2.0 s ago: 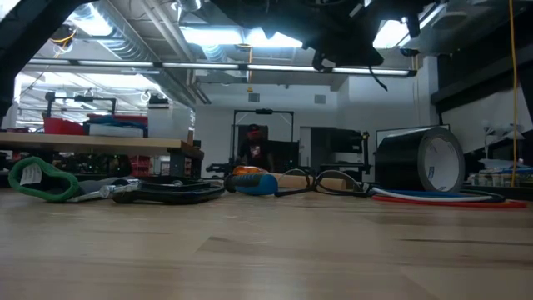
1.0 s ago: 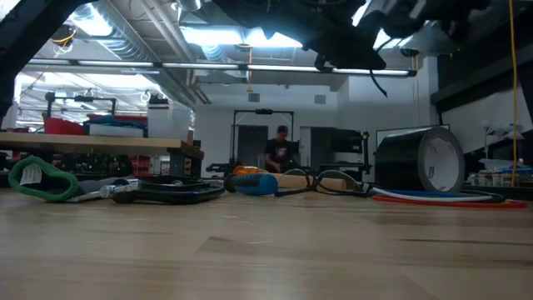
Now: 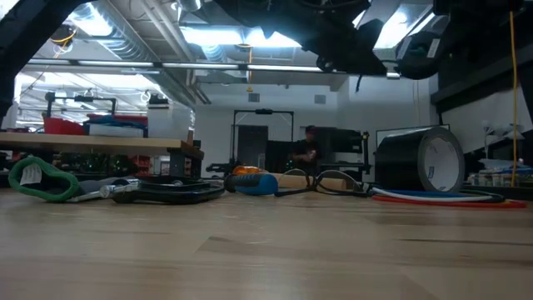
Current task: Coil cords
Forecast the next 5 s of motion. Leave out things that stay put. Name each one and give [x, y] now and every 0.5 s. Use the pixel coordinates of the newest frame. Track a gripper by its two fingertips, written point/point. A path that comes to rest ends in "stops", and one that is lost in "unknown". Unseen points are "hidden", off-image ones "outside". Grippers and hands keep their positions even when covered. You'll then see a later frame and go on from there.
black cord spool: [419, 56] [422, 63] [421, 69] [419, 74] [419, 76] [420, 76] [421, 76] [420, 75] [418, 72] [417, 69] [415, 66]
green cord: [371, 67] [370, 67] [369, 73] [368, 79] [378, 88] [395, 99] [409, 108] [409, 106] [412, 101] [415, 95] [425, 91]
robot's left gripper: [381, 73]/[382, 73] [381, 74]/[381, 74] [380, 75]/[381, 75] [377, 81]/[378, 81] [370, 94]/[371, 95] [363, 106]/[363, 106] [359, 109]/[361, 110] [354, 122]/[358, 122] [379, 112]/[384, 115] [387, 121]/[392, 124] [392, 121]/[396, 125]
robot's right gripper: [432, 57]/[432, 57] [435, 65]/[435, 65] [436, 74]/[436, 74] [434, 80]/[434, 80] [435, 79]/[435, 80] [434, 78]/[434, 78] [436, 78]/[436, 78] [435, 78]/[435, 78] [433, 76]/[433, 76] [430, 71]/[430, 71] [428, 69]/[428, 69]

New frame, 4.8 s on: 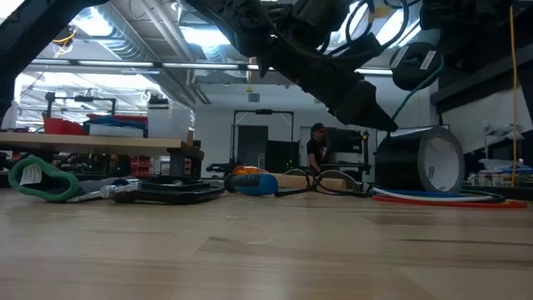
black cord spool: [416, 67] [415, 66] [412, 62] [400, 47] [395, 41] [395, 37] [398, 39] [415, 47] [420, 68] [406, 93] [395, 111]
green cord: [416, 92] [437, 91] [448, 87] [421, 71] [411, 63] [408, 63] [405, 69] [388, 93] [374, 103] [363, 114] [360, 115]
robot's left gripper: [388, 127]/[392, 131] [392, 126]/[394, 129] [382, 142]/[385, 142] [411, 118]/[421, 117] [405, 102]/[415, 101] [406, 99]/[416, 97] [410, 100]/[410, 100] [362, 140]/[362, 140] [349, 129]/[349, 129] [345, 133]/[345, 133] [352, 132]/[352, 132]
robot's right gripper: [429, 70]/[429, 70] [428, 69]/[428, 69] [425, 70]/[425, 70] [408, 50]/[408, 50] [401, 43]/[401, 43] [401, 42]/[401, 42] [402, 38]/[402, 39] [436, 50]/[436, 51] [437, 69]/[437, 69] [419, 93]/[419, 93] [408, 112]/[408, 112]

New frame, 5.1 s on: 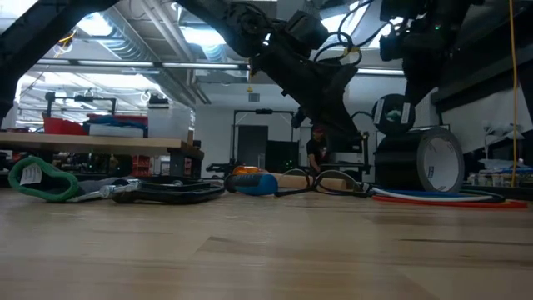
black cord spool: [393, 115] [389, 120] [376, 114] [361, 105] [355, 100] [354, 100] [356, 98] [361, 97] [367, 99] [372, 101] [372, 97]
green cord: [360, 115] [364, 108] [361, 108] [356, 99] [354, 94] [355, 91] [358, 89] [364, 87] [370, 88] [373, 88] [386, 121]
black duct tape roll: [420, 160] [430, 161] [433, 162] [427, 161] [421, 160] stops
robot's left gripper: [352, 132]/[352, 132] [361, 115]/[361, 115] [372, 95]/[372, 95] [381, 83]/[381, 83] [384, 81]/[384, 81] [388, 84]/[391, 82] [396, 80]/[400, 79] [406, 73]/[410, 75] [405, 80]/[408, 84] [360, 88]/[362, 92] [309, 116]/[310, 116]
robot's right gripper: [405, 114]/[405, 114] [400, 117]/[400, 117] [388, 113]/[388, 113] [372, 106]/[372, 106] [365, 102]/[365, 102] [362, 100]/[362, 100] [367, 98]/[367, 98] [372, 96]/[372, 97] [379, 99]/[379, 100] [384, 101]/[384, 102] [388, 103]/[388, 103]

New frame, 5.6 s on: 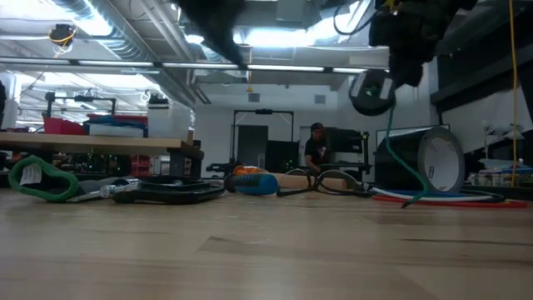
black cord spool: [372, 92] [327, 26] [313, 0] hidden hidden [297, 0] [297, 0] [295, 0] hidden hidden hidden
green cord: [401, 160] [340, 92] [324, 60] [329, 57] [328, 61] [316, 72] [316, 71] [314, 70] [305, 67] [293, 61] [283, 57]
robot's left gripper: [241, 64]/[241, 64] [220, 42]/[220, 42] [246, 14]/[246, 14] [261, 19]/[261, 18] [262, 27]/[264, 18] [281, 5]/outside outside outside outside [271, 3]/[271, 3] [259, 4]/[259, 4]
robot's right gripper: [384, 94]/[384, 95] [327, 16]/[327, 17] [316, 1]/[316, 1] outside outside outside outside outside outside outside [311, 51]/[312, 54]

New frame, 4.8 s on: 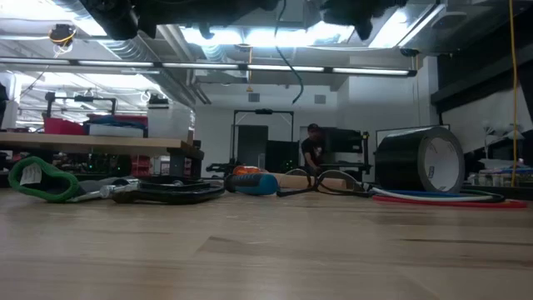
black cord spool: hidden hidden hidden hidden hidden hidden hidden hidden [275, 8] [276, 23] [279, 48]
green cord: [285, 58] [281, 56] [279, 57] [278, 60] [278, 58] [280, 55] [279, 52] [273, 29] [269, 15] [268, 17] [268, 22]
robot's left gripper: [261, 2]/[261, 2] [257, 6]/[257, 6] [257, 8]/[257, 8] [257, 13]/[257, 13] [257, 11]/[257, 11] [257, 6]/[257, 6] [257, 6]/[257, 6] [258, 6]/[258, 6] [262, 15]/[262, 15] [269, 42]/[269, 42] [265, 64]/[265, 64]
robot's right gripper: [323, 19]/[323, 24] [294, 73]/[295, 76] [290, 74]/[292, 77] [292, 77]/[294, 80] [292, 78]/[294, 80] [291, 76]/[293, 79] [287, 68]/[287, 69] [275, 43]/[275, 44] [259, 21]/[259, 21] [247, 5]/[247, 5] [259, 9]/[259, 9]

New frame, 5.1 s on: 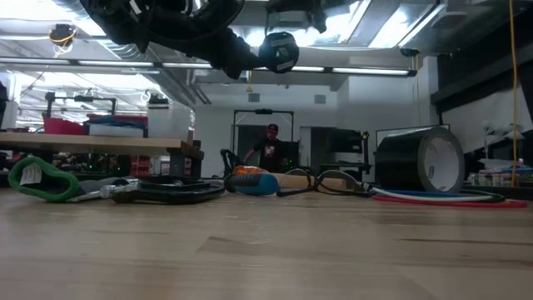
black cord spool: [279, 52] [280, 58] [277, 59] [274, 58] [268, 105] [264, 169] [270, 172] stops
green cord: [268, 23] [301, 29] [321, 37] [331, 43] [316, 61] [294, 86] [291, 97] [291, 97] [291, 97] [287, 90] [281, 80]
robot's left gripper: [265, 64]/[265, 64] [264, 63]/[264, 63] [262, 63]/[262, 63] [260, 34]/[260, 34] [266, 26]/[266, 26] [262, 41]/[262, 41] [242, 92]/[245, 92] [240, 149]/[242, 150] [250, 149]/[253, 150] [254, 148]/[256, 149] [252, 170]/[254, 171]
robot's right gripper: [266, 12]/[266, 12] [303, 24]/[303, 24] [324, 40]/[324, 40] [339, 48]/[339, 49] [329, 43]/[329, 43] [329, 43]/[329, 43] [328, 43]/[329, 44] [328, 43]/[329, 43] [328, 43]/[329, 44] [325, 41]/[326, 42] [317, 36]/[318, 37]

